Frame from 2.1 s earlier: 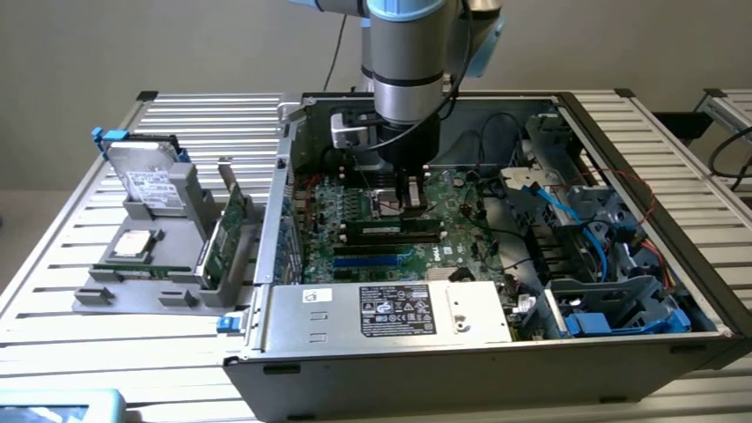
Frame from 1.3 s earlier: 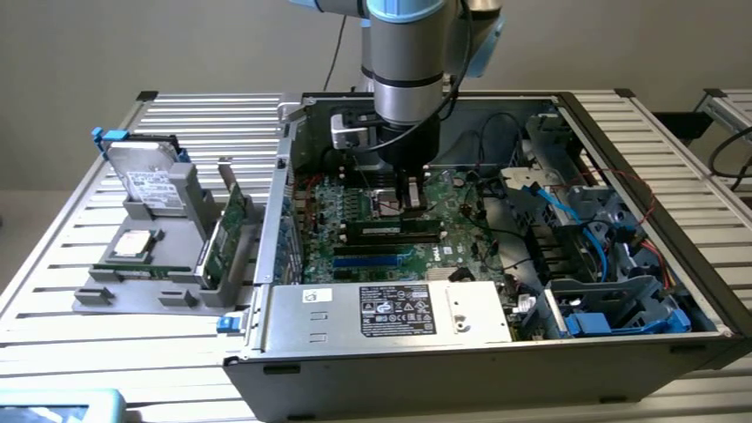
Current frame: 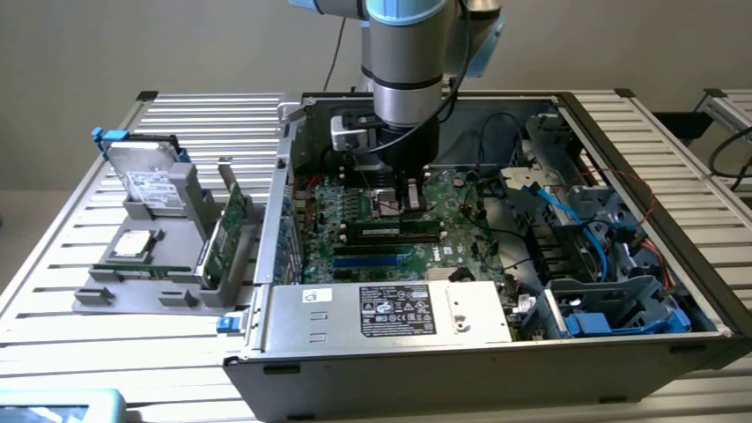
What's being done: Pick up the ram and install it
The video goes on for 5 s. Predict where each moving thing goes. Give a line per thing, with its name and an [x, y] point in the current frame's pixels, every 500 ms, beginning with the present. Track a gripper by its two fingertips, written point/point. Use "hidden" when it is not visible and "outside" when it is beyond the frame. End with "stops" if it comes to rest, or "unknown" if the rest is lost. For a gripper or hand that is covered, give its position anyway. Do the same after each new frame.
gripper: [406, 228]/[406, 229] [406, 228]/[406, 230] [406, 228]/[407, 230] [406, 228]/[407, 230] [407, 228]/[407, 230] [406, 227]/[406, 231] [406, 224]/[407, 230] [408, 216]/[409, 221] [411, 212]/[413, 218] stops

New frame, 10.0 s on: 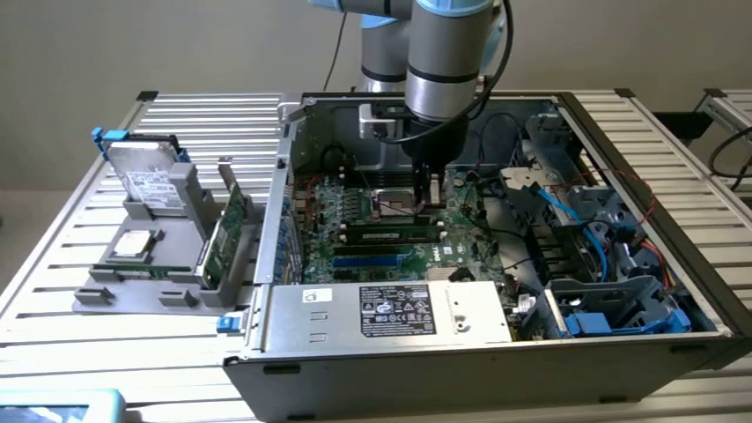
gripper: [420, 224]/[420, 224] [419, 225]/[420, 225] [419, 226]/[419, 226] [419, 227]/[419, 227] [419, 228]/[419, 228] [419, 228]/[419, 228] [417, 222]/[417, 223] [406, 221]/[406, 221] [393, 222]/[393, 222] [387, 224]/[387, 224] [382, 226]/[382, 226]

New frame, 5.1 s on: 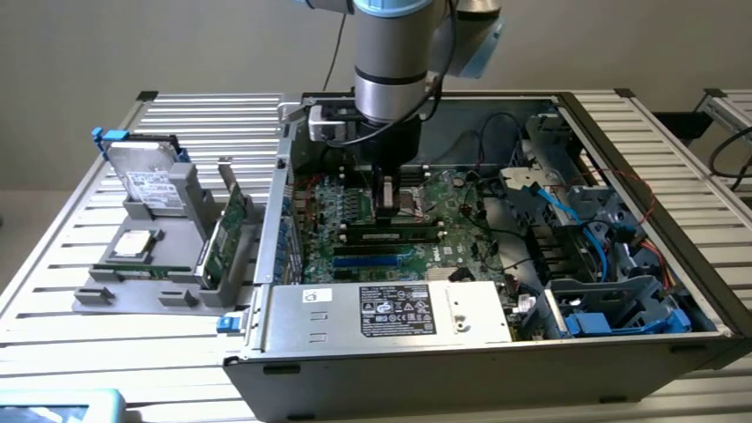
gripper: [382, 226]/[382, 227] [382, 227]/[382, 228] [381, 228]/[381, 228] [381, 228]/[381, 228] [381, 229]/[381, 229] [380, 231]/[380, 231] [381, 229]/[381, 229] [385, 225]/[385, 225] [392, 224]/[392, 224] [398, 223]/[398, 224] [399, 223]/[399, 224]

